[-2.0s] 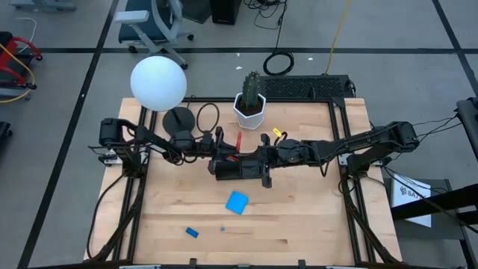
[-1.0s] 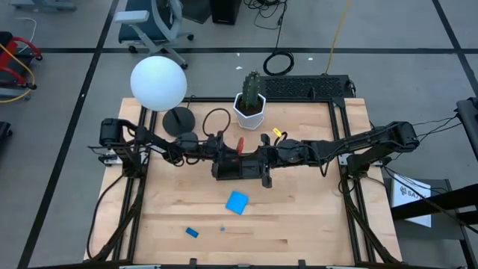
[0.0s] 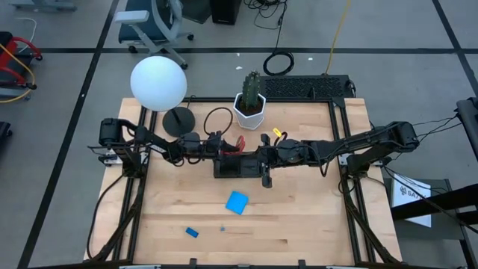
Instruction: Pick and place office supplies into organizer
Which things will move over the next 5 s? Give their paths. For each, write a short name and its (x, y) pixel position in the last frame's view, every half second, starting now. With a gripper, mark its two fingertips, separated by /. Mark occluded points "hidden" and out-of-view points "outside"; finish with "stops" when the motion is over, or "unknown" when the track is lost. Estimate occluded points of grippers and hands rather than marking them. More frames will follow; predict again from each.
robot's left gripper: (240, 151)/(240, 156) (240, 147)/(240, 155) (237, 148)/(237, 155) (228, 156)/(227, 165) (220, 169)/(217, 178) (214, 179)/(211, 188) (200, 198)/(195, 208) (196, 212)/(191, 220) (195, 221)/(191, 230) (193, 227)/(189, 236) (194, 228)/(190, 238)

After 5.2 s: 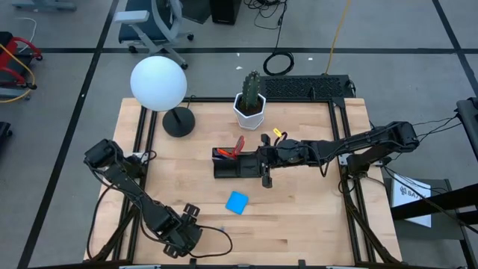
blue eraser: hidden hidden hidden hidden hidden hidden hidden (219, 183) (226, 173) hidden hidden
robot's left gripper: (194, 228)/(190, 238) (193, 228)/(189, 236) (194, 228)/(191, 234) (194, 229)/(192, 232) (198, 223)/(196, 226) (205, 204)/(203, 206) (212, 187)/(210, 189) (217, 175)/(216, 177) (224, 167)/(223, 169) (223, 162)/(223, 165) (224, 160)/(222, 167)

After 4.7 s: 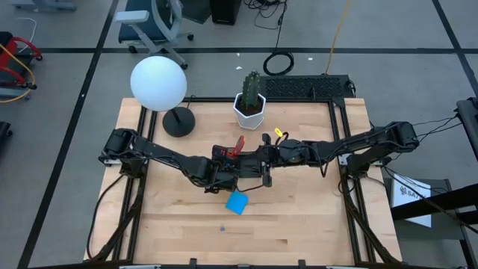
robot's left gripper: (223, 161)/(222, 166) (223, 161)/(222, 168) (223, 172)/(221, 179) (227, 199)/(222, 204) (224, 211)/(217, 215) (226, 220)/(219, 223) (225, 227)/(217, 228) (226, 226)/(219, 227) (227, 228)/(219, 230) (226, 229)/(218, 230) (222, 229)/(221, 229)

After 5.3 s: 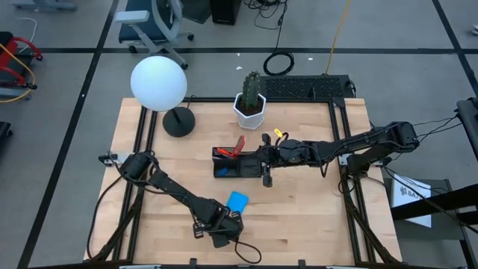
robot's left gripper: (223, 228)/(221, 229) (226, 223)/(224, 223) (228, 204)/(226, 205) (230, 188)/(228, 189) (231, 178)/(228, 179) (231, 169)/(228, 170) (231, 165)/(228, 166) (231, 164)/(228, 165) (231, 164)/(227, 166) (232, 167)/(227, 170) (231, 180)/(227, 183)

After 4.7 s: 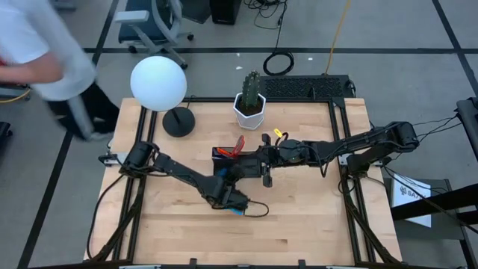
robot's left gripper: (231, 172)/(227, 176) (229, 186)/(226, 189) (234, 204)/(232, 208) (237, 213)/(235, 218) (233, 211)/(232, 216) (234, 209)/(233, 214) (232, 203)/(231, 209) stops
robot's right gripper: (243, 164)/(244, 157) (243, 164)/(244, 157) (249, 169)/(249, 162) (250, 185)/(250, 178) (251, 196)/(250, 189) (249, 193)/(248, 187) (249, 195)/(247, 189) (247, 197)/(245, 191) (243, 202)/(242, 196) (244, 202)/(243, 196) (249, 200)/(248, 194)

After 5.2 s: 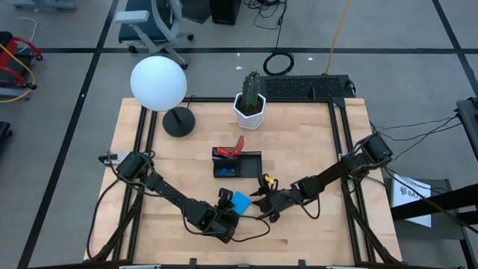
blue sticky note pad: (239, 203) (239, 203) (239, 203) (238, 203) (237, 202) (240, 194) (241, 192) (244, 184) (246, 172) (251, 158) (251, 161)
robot's left gripper: (234, 204)/(233, 209) (234, 204)/(233, 209) (235, 204)/(234, 209) (235, 204)/(234, 210) (235, 205)/(234, 210) (230, 200)/(229, 205) (227, 190)/(226, 195) (221, 180)/(222, 185) (217, 162)/(219, 167) (215, 152)/(217, 157) (215, 151)/(217, 156)
robot's right gripper: (250, 201)/(249, 195) (251, 206)/(249, 200) (248, 206)/(246, 201) (244, 205)/(243, 199) (242, 202)/(242, 202) (245, 198)/(245, 198) (246, 195)/(246, 195) (249, 187)/(249, 187) (251, 177)/(251, 177) (254, 162)/(254, 162) (254, 163)/(254, 163)

